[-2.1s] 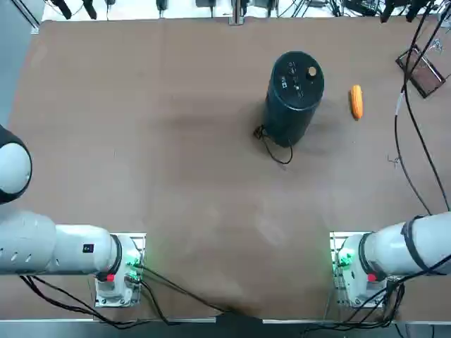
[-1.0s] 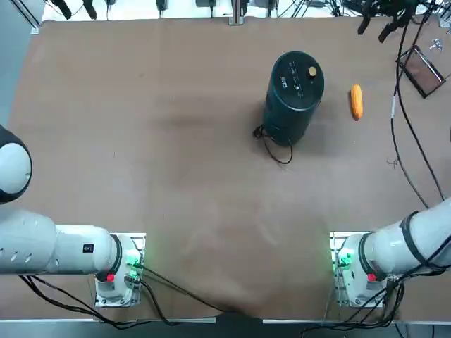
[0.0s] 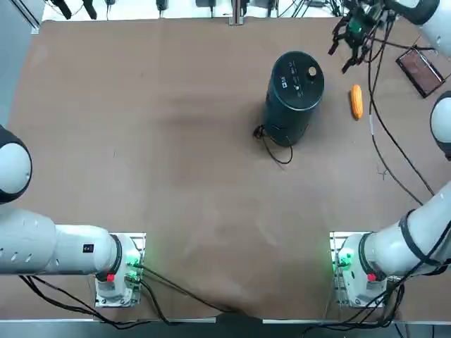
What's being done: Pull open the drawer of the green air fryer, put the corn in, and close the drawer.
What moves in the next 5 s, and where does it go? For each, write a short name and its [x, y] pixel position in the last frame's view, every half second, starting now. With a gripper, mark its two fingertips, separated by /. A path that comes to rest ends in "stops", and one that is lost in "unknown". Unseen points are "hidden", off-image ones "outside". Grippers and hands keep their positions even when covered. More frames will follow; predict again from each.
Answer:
green air fryer drawer: [299, 115] [299, 115] [299, 115] [299, 115] [299, 115] [300, 115] [301, 114] [304, 114] [312, 112] [316, 111] [316, 111]
right gripper: [330, 54]/[343, 72] [324, 61]/[334, 80] [321, 71]/[326, 94] [319, 74]/[323, 99] [318, 79]/[323, 104] [319, 83]/[324, 102] [321, 87]/[324, 100] [324, 90]/[326, 98] [331, 89]/[335, 96] [335, 87]/[339, 95] [335, 86]/[339, 98]

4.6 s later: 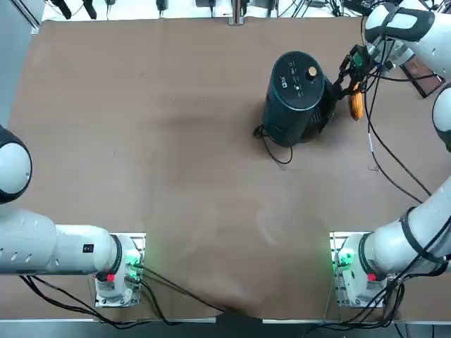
yellow corn cob: [357, 101] [357, 101] [357, 101] [357, 101] [357, 101] [357, 101] [357, 102] [359, 94] [358, 77] [348, 71] [338, 79]
right gripper: [335, 87]/[339, 95] [335, 85]/[340, 99] [342, 79]/[352, 94] [350, 73]/[364, 89] [352, 81]/[367, 91] [354, 89]/[371, 94] [352, 96]/[366, 98] [352, 90]/[365, 92] [351, 72]/[363, 74] [341, 66]/[353, 68] [331, 74]/[342, 76]

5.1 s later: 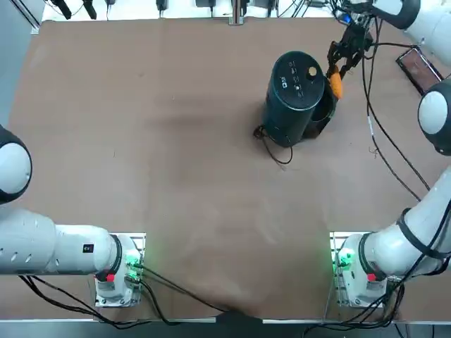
yellow corn cob: [336, 82] [331, 87] [326, 94] hidden hidden hidden hidden hidden hidden hidden hidden
right gripper: [329, 76]/[340, 78] [325, 79]/[335, 82] [319, 80]/[332, 87] [328, 76]/[342, 85] [338, 72]/[352, 84] [343, 70]/[358, 85] [339, 74]/[351, 92] [338, 77]/[348, 96] [337, 79]/[346, 98] [335, 82]/[343, 100] [333, 84]/[340, 102]

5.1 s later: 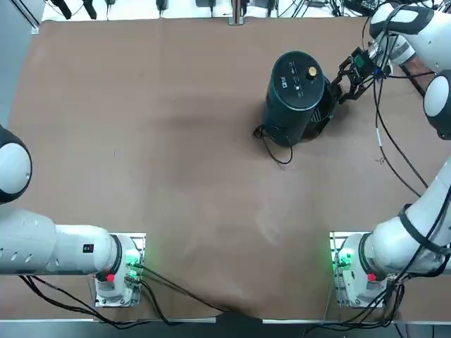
green air fryer drawer: [316, 111] [316, 111] [316, 110] [314, 110] [312, 111] [309, 111] [307, 112] [305, 112] stops
right gripper: [333, 85]/[340, 103] [335, 87]/[339, 101] [335, 89]/[339, 98] [334, 89]/[337, 97] [331, 88]/[334, 96] [328, 88]/[331, 96] [325, 89]/[328, 96] [324, 89]/[327, 97] [323, 90]/[326, 98] stops

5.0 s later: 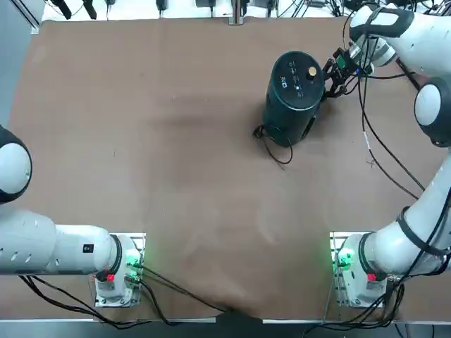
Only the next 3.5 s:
right gripper: [321, 92]/[323, 99] [319, 92]/[322, 100] [319, 92]/[321, 100] [316, 79]/[321, 101] [323, 73]/[330, 94] [343, 66]/[359, 82] [363, 42]/[384, 51] [383, 18]/[408, 20]

